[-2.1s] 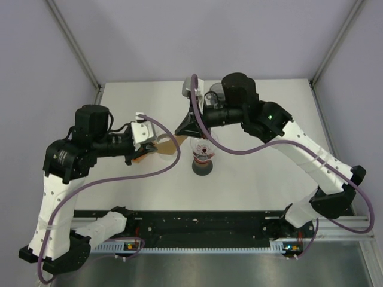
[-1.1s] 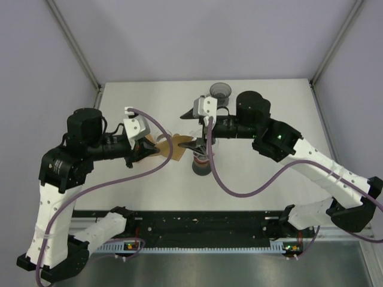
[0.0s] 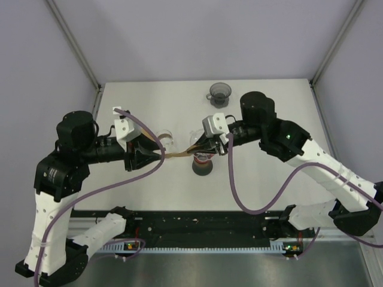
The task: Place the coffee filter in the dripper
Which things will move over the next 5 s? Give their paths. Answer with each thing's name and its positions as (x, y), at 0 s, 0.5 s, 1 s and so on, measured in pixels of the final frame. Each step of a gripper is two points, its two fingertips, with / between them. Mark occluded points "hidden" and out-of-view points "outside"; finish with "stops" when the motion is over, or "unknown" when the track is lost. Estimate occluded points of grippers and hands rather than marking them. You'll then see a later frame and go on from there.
brown paper coffee filter: (178, 154) (179, 150) (180, 147) (180, 145) (179, 144) (174, 144) (171, 144) (172, 144) (172, 145) (173, 141) (177, 126)
left gripper: (165, 148)/(163, 158) (167, 144)/(167, 154) (169, 141)/(170, 150) (171, 142)/(171, 151) (174, 138)/(175, 148) (177, 133)/(178, 141) (178, 133)/(179, 138) (179, 135)/(179, 141) (179, 136)/(179, 141) (179, 134)/(178, 137) (171, 124)/(174, 130)
right gripper: (187, 149)/(188, 152) (185, 147)/(186, 149) (184, 144)/(184, 146) (182, 142)/(183, 144) (179, 141)/(180, 144) (177, 142)/(178, 145) (178, 142)/(178, 145) (178, 140)/(178, 143) (178, 140)/(178, 143) (177, 137)/(178, 140) (180, 123)/(181, 126)

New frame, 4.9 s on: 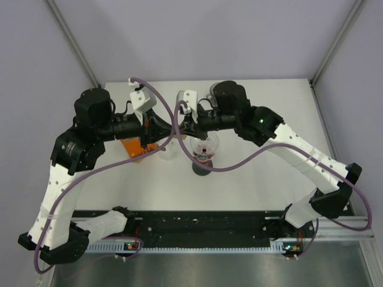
brown paper coffee filter: (175, 133) (181, 107) (181, 84) (177, 80) (170, 91) (171, 100) (173, 113) (176, 129) (180, 133) (184, 137) (186, 137)
left gripper: (176, 129)/(175, 132) (158, 109)/(169, 123) (181, 100)/(181, 102) (170, 79)/(170, 81) (168, 83)/(168, 85) (168, 90)/(168, 93) (169, 102)/(169, 104) (172, 119)/(173, 122) (167, 124)/(169, 132) (163, 132)/(165, 142) (168, 136)/(169, 147)
right gripper: (178, 129)/(179, 132) (185, 106)/(186, 108) (186, 86)/(186, 88) (185, 88)/(183, 91) (174, 100)/(170, 105) (176, 103)/(165, 123) (181, 104)/(169, 132) (183, 105)/(182, 131) (185, 120)/(185, 134) (187, 135)/(187, 138) (189, 134)/(189, 137)

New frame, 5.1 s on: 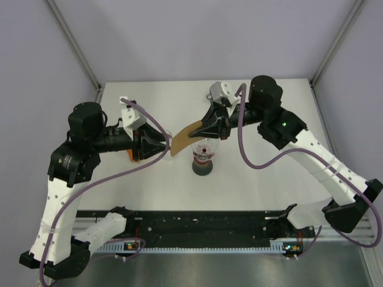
brown paper coffee filter: (187, 138) (187, 133) (187, 134) (187, 134) (187, 134) (188, 134) (188, 134) (187, 137) (184, 136) (169, 114) (140, 91)
left gripper: (169, 137)/(169, 148) (169, 137)/(169, 143) (168, 136)/(168, 140) (169, 135)/(169, 142) (169, 136)/(169, 143) (170, 136)/(169, 142) (171, 137)/(169, 142) (171, 137)/(170, 144) (170, 135)/(169, 141) (157, 118)/(157, 122) (134, 103)/(135, 109)
right gripper: (189, 133)/(189, 136) (189, 132)/(189, 135) (189, 132)/(189, 135) (190, 133)/(190, 135) (190, 133)/(190, 135) (190, 133)/(190, 135) (190, 133)/(190, 135) (189, 135)/(190, 138) (187, 129)/(186, 135) (185, 98)/(177, 118) (159, 107)/(148, 124)

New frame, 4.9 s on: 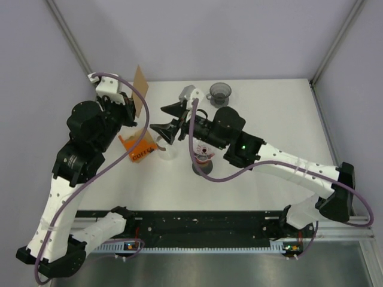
brown paper coffee filter: (140, 91) (138, 88) (132, 90) (136, 93) (141, 97) (141, 99) (137, 100) (137, 97) (138, 94) stops
left gripper: (134, 103)/(135, 109) (133, 103)/(135, 108) (132, 101)/(133, 107) (134, 102)/(136, 108) (138, 107)/(139, 112) (141, 109)/(141, 113) (140, 107)/(141, 111) (134, 106)/(135, 111) (136, 105)/(136, 109) (138, 104)/(138, 108) (135, 101)/(135, 106)
right gripper: (161, 108)/(150, 126) (146, 98)/(137, 111) (142, 98)/(136, 108) (140, 101)/(139, 105) (142, 96)/(137, 105) (140, 95)/(136, 103) (139, 99)/(138, 102) (151, 95)/(151, 98) (144, 102)/(136, 118) (141, 102)/(140, 106) (145, 103)/(144, 106)

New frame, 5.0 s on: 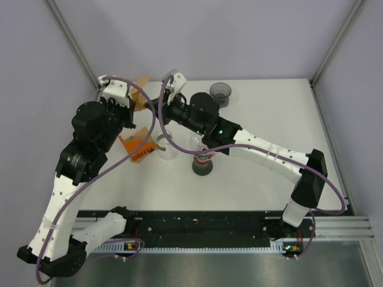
brown paper coffee filter: (139, 94) (141, 98) (142, 104) (144, 100) (147, 99) (148, 100) (148, 101) (149, 101) (150, 101) (151, 101) (157, 100)
left gripper: (135, 101)/(135, 106) (136, 103)/(136, 108) (139, 107)/(139, 112) (140, 107)/(140, 111) (141, 106)/(141, 111) (142, 102)/(141, 109) (142, 101)/(141, 108) (140, 103)/(139, 109) (139, 103)/(138, 109) (139, 102)/(138, 108) (142, 102)/(143, 108)
right gripper: (145, 103)/(145, 106) (146, 100)/(145, 104) (144, 93)/(142, 100) (145, 96)/(144, 100) (148, 93)/(148, 97) (150, 96)/(149, 99) (152, 96)/(151, 99) (153, 95)/(152, 98) (154, 94)/(154, 97) (156, 93)/(156, 96) (164, 91)/(164, 94)

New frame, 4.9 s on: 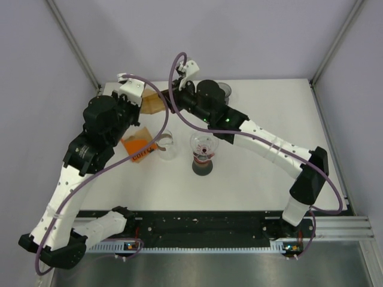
brown paper coffee filter: (153, 102) (181, 86) (203, 126) (203, 137) (204, 141) stops
left gripper: (141, 102)/(140, 108) (148, 104)/(160, 112) (147, 99)/(161, 100) (143, 103)/(156, 103) (140, 104)/(153, 104) (137, 103)/(150, 103) (124, 104)/(138, 103) (119, 105)/(133, 103) stops
right gripper: (160, 93)/(160, 96) (191, 79)/(191, 82) (212, 121)/(214, 123) (208, 131)/(211, 131) (207, 132)/(210, 132) (208, 127)/(211, 127) (205, 144)/(209, 145) (201, 145)/(205, 146) (202, 143)/(205, 143) (202, 143)/(206, 144) (203, 149)/(207, 149)

